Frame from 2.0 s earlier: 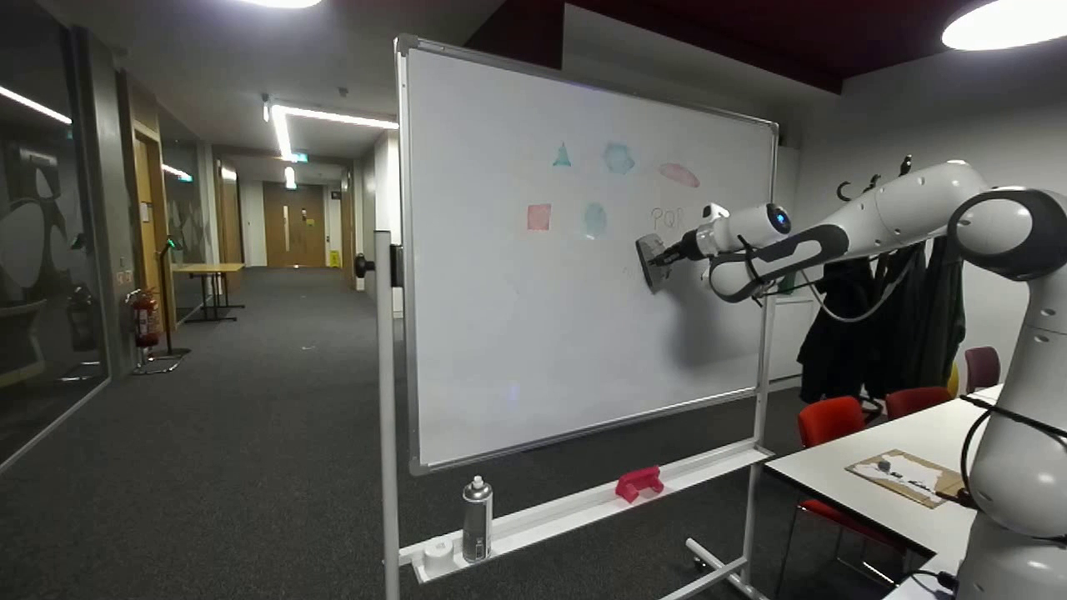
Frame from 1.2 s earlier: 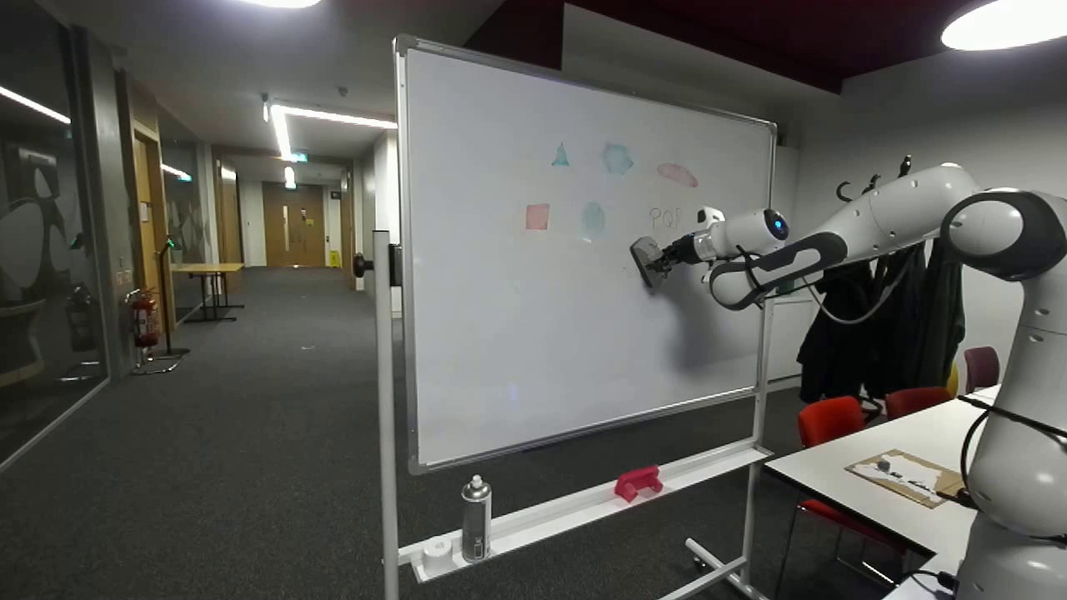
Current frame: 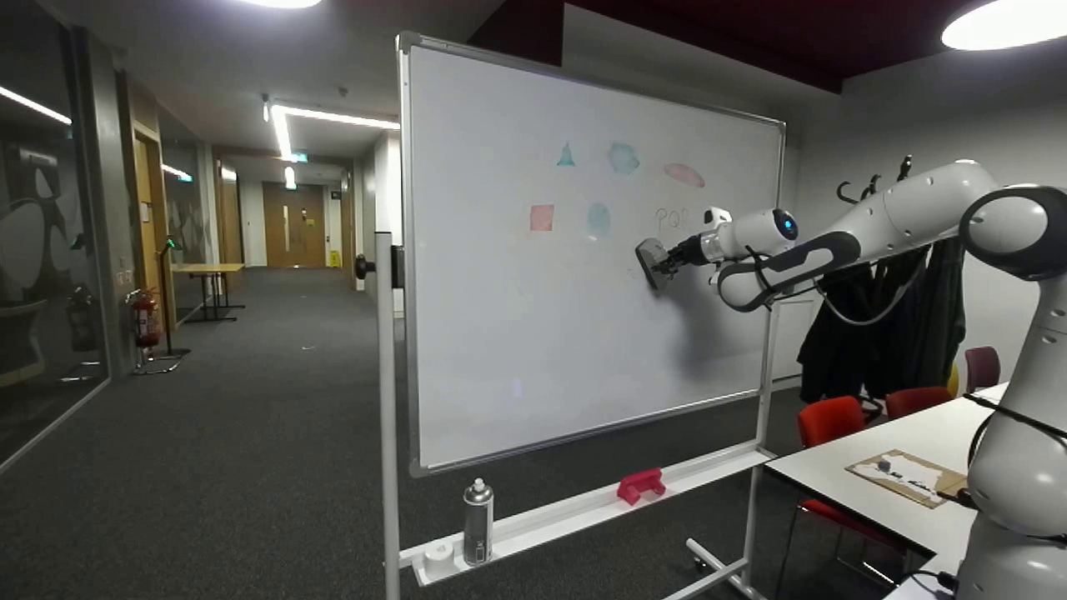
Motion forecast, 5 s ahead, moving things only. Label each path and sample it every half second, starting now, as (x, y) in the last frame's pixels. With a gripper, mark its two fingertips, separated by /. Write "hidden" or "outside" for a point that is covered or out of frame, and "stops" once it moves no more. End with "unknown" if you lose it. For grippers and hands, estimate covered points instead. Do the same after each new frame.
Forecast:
grey whiteboard eraser: (654, 265) (643, 271) (632, 279) (625, 285) (624, 287) (625, 288) (631, 298) (639, 313) (653, 331) (670, 352) (681, 364)
gripper: (662, 256)/(652, 268) (654, 262)/(645, 274) (641, 270)/(634, 283) (631, 278)/(625, 294) (631, 279)/(625, 294) (632, 280)/(626, 294) (637, 284)/(630, 297) (645, 304)/(638, 318) (664, 323)/(658, 338) (688, 348)/(681, 362) (685, 353)/(675, 360)

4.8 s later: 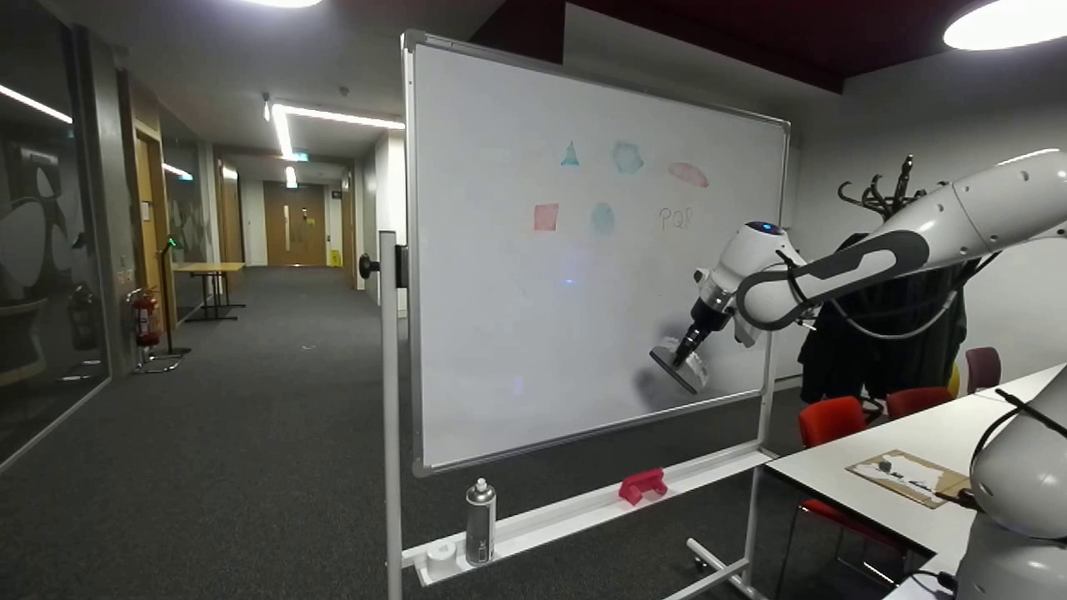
grey whiteboard eraser: (680, 365) (683, 362) (685, 360) (717, 364) (737, 368) (742, 371) (774, 389) (806, 407) (833, 417) (848, 420) (842, 419)
gripper: (684, 355)/(676, 365) (686, 351)/(675, 358) (692, 353)/(678, 356) (725, 355)/(708, 352) (750, 367)/(733, 359) (750, 368)/(733, 359) (782, 393)/(762, 385) (819, 406)/(797, 399) (844, 417)/(821, 410) (860, 416)/(837, 414) (852, 412)/(831, 412)

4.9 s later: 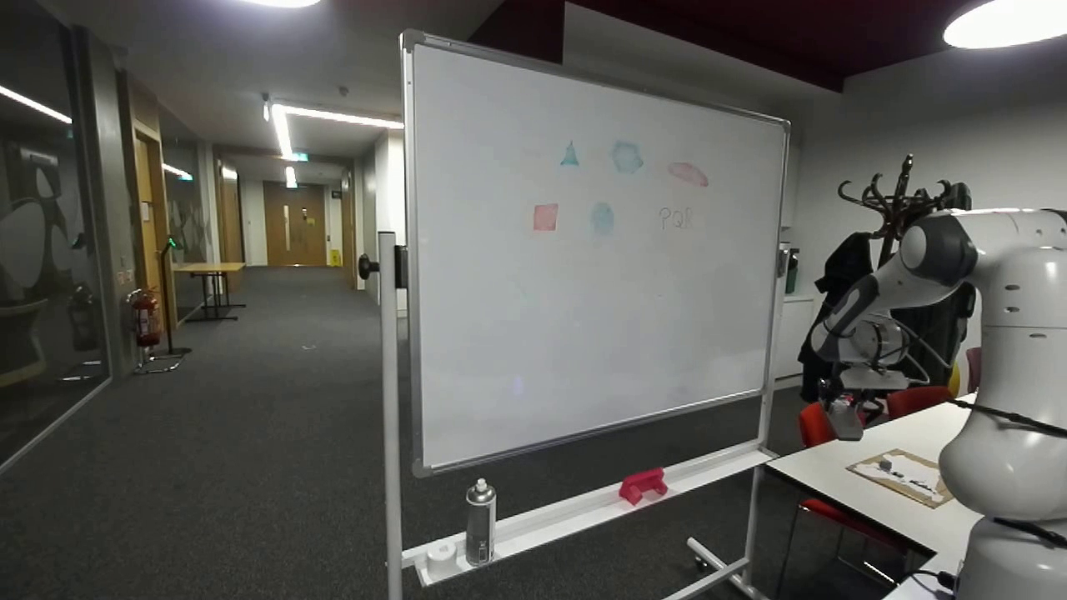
grey whiteboard eraser: (844, 418) (835, 421) (826, 424) (827, 431) (846, 442) (859, 449) (857, 455) (852, 461) (846, 468) (841, 475) (840, 478)
gripper: (852, 412)/(831, 412) (852, 413)/(831, 414) (845, 414)/(827, 417) (824, 422)/(811, 426) (860, 433)/(847, 438) (864, 445)/(853, 452) (861, 448)/(850, 453) (857, 456)/(847, 461) (851, 461)/(840, 466) (847, 467)/(836, 473) (847, 466)/(832, 475)

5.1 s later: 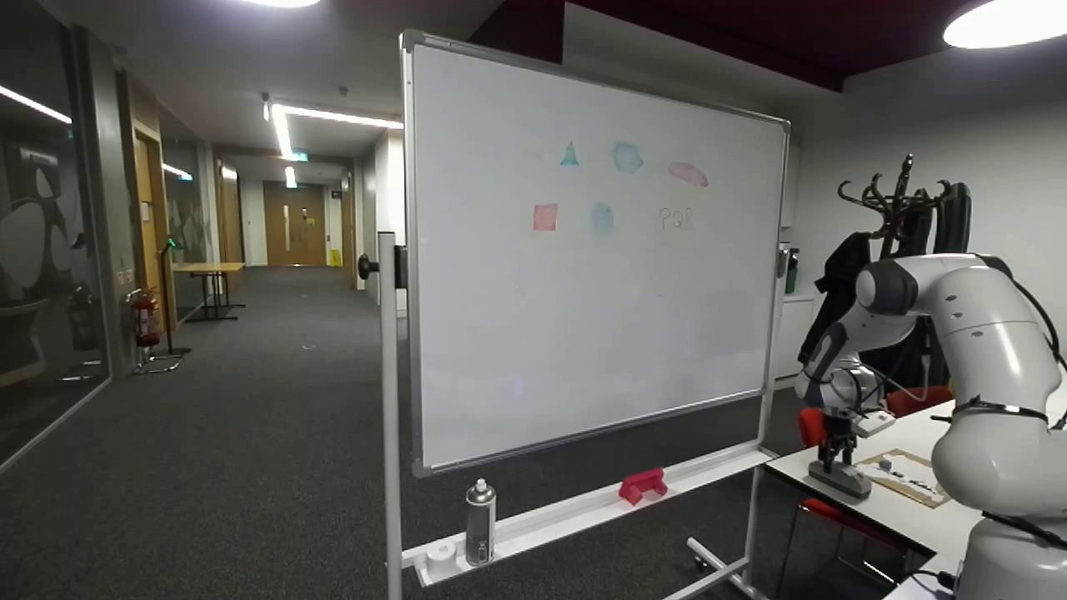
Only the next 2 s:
gripper: (848, 464)/(831, 474) (844, 451)/(827, 463) (836, 428)/(818, 440) (821, 411)/(802, 423) (808, 410)/(787, 421)

